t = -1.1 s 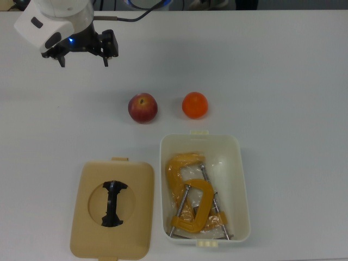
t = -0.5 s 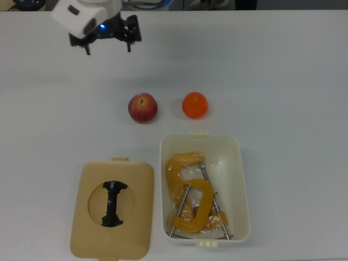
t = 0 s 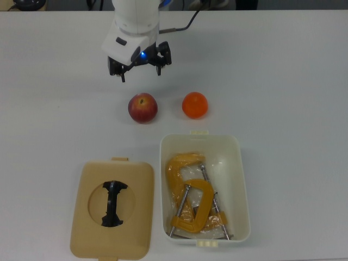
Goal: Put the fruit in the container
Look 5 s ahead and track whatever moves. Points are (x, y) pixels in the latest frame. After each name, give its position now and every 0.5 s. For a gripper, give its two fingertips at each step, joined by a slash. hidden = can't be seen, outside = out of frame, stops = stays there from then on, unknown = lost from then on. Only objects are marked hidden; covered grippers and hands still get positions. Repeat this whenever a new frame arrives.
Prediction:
red apple: (143, 108) (144, 108) (144, 110) (136, 113) (166, 137) (184, 163) (180, 165) stops
gripper: (125, 80)/(157, 74) (131, 104)/(161, 98) (131, 110)/(158, 104) (119, 114)/(151, 110) (144, 136)/(180, 131) (174, 157)/(208, 151) (160, 110)/(196, 105) (164, 90)/(196, 83) (177, 93)/(206, 85) (181, 103)/(209, 95) (183, 105)/(205, 98)

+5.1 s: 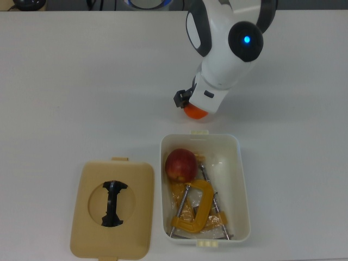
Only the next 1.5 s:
orange fruit: (196, 106) (195, 109) (197, 152) (219, 167)
gripper: (183, 105)/(206, 98) (177, 108)/(206, 102) (180, 151)/(210, 146) (167, 126)/(205, 122)

